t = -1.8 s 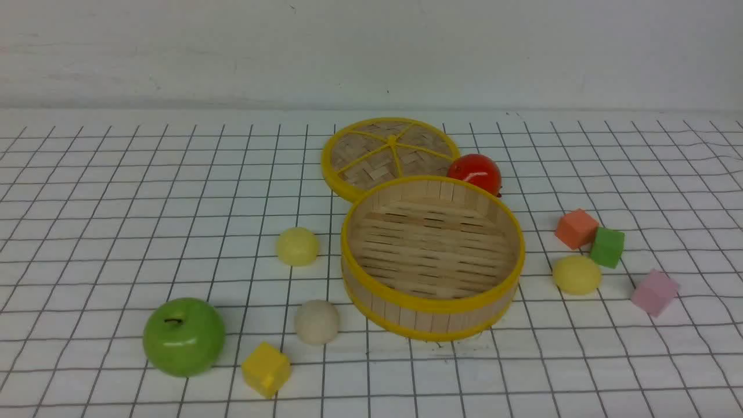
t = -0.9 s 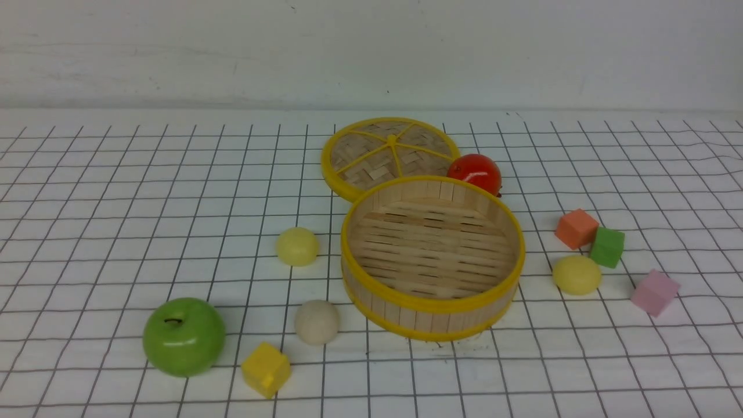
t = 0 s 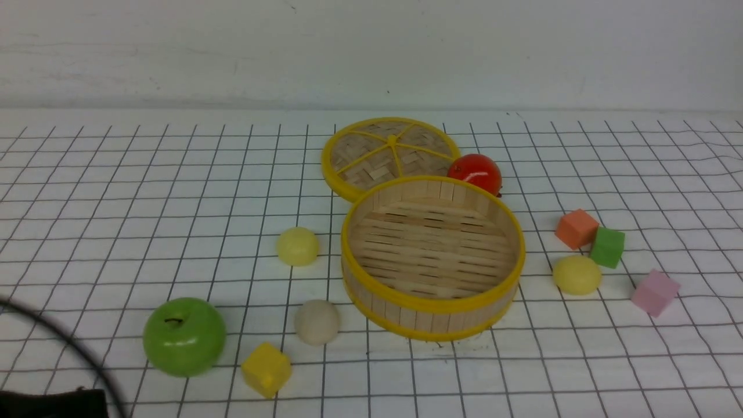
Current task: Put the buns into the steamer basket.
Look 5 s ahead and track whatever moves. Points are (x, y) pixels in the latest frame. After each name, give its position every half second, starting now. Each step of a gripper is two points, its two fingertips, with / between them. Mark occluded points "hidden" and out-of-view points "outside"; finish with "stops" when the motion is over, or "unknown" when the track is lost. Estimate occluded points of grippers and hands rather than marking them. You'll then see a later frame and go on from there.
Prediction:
white bun: (317, 322) (317, 322) (317, 322) (317, 322) (318, 308) (369, 284) (414, 272) stops
robot's left gripper: (77, 402)/(77, 402) (251, 342)/(251, 342) (315, 304)/(321, 307) (314, 301)/(336, 312) (319, 312)/(322, 314) (410, 220)/(410, 220) (396, 233)/(432, 247) (269, 214)/(284, 217) (283, 223)/(305, 229) (290, 230)/(310, 235) (298, 236)/(299, 236)

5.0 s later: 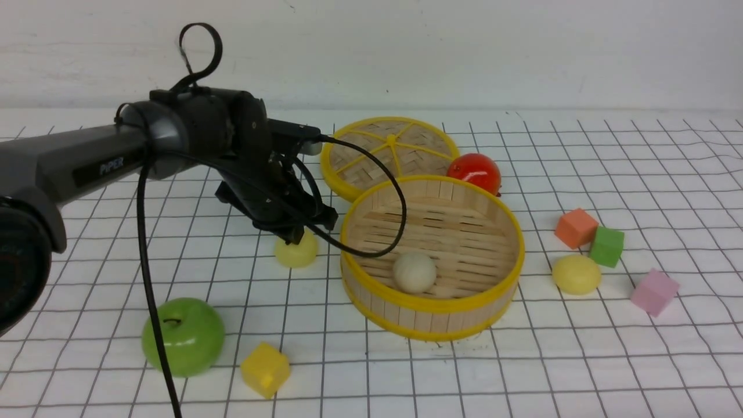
yellow bun: (297, 246) (297, 246) (297, 246) (298, 246) (299, 244) (299, 246) (297, 231) (336, 224) (385, 224) stops
robot's left gripper: (298, 236)/(299, 236) (352, 162)/(352, 162) (281, 214)/(295, 218) (287, 227)/(311, 234) (290, 225)/(313, 232) (294, 233)/(307, 237) (296, 234)/(296, 234) (389, 149)/(389, 149) (383, 209)/(400, 216) (340, 98)/(342, 98) (184, 272)/(184, 272)

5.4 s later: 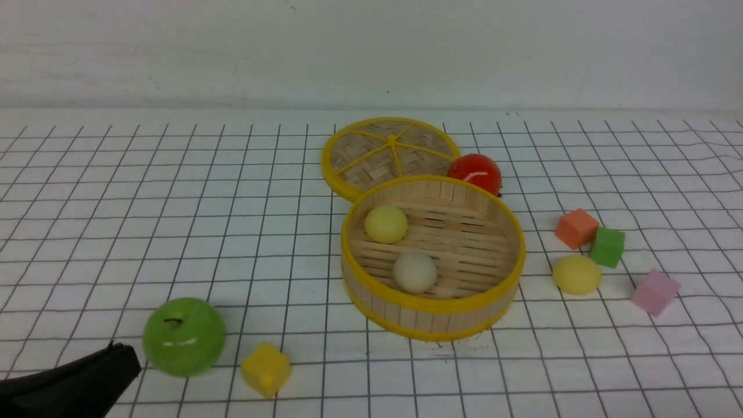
yellow bun: (576, 274) (576, 274) (576, 274) (576, 274) (577, 274) (579, 273) (524, 238) (468, 233) (454, 244) stops
robot's right gripper: outside (670, 362)/(674, 363) (604, 274)/(607, 274) (566, 255)/(590, 253) (559, 264)/(578, 263) (576, 262)/(577, 261) (539, 209)/(540, 208) (451, 233)/(461, 229) (477, 193)/(513, 185) (655, 281)/(655, 281) outside

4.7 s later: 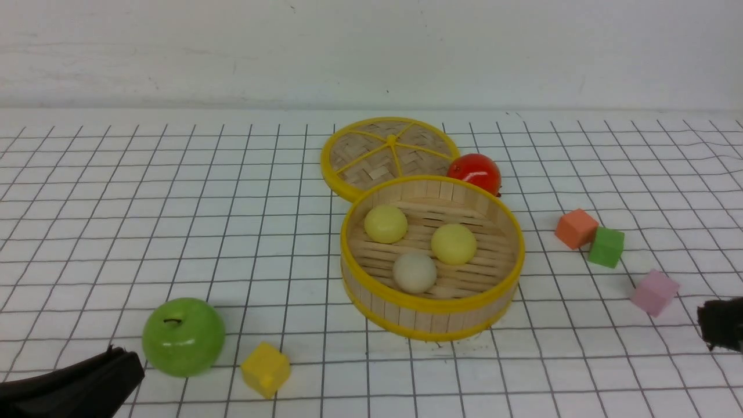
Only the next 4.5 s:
robot's left gripper: (127, 361)/(135, 364) (126, 361)/(135, 364) (128, 368)/(138, 372) (128, 369)/(139, 374) (101, 369)/(108, 372) outside stops
robot's right gripper: (701, 315)/(701, 315) outside outside outside outside stops

